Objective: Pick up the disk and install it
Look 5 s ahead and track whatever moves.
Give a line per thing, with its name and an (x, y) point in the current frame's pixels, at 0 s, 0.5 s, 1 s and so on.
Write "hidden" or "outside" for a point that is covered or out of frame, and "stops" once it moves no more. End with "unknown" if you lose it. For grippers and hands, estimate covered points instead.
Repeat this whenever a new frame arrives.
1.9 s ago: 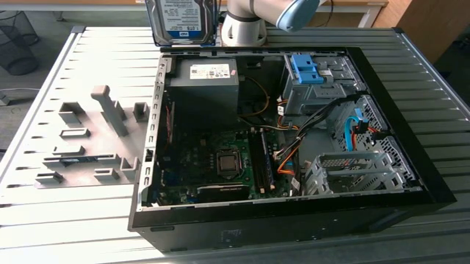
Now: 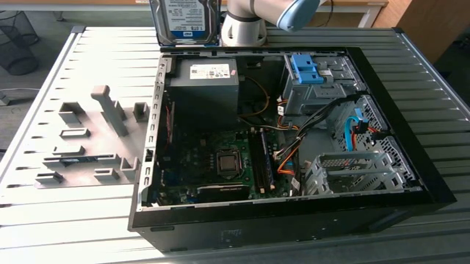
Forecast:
hard disk in blue caddy: (184, 11) (185, 11) (185, 11) (186, 11) (186, 11) (187, 11) (189, 11) (190, 11) (191, 11) stops

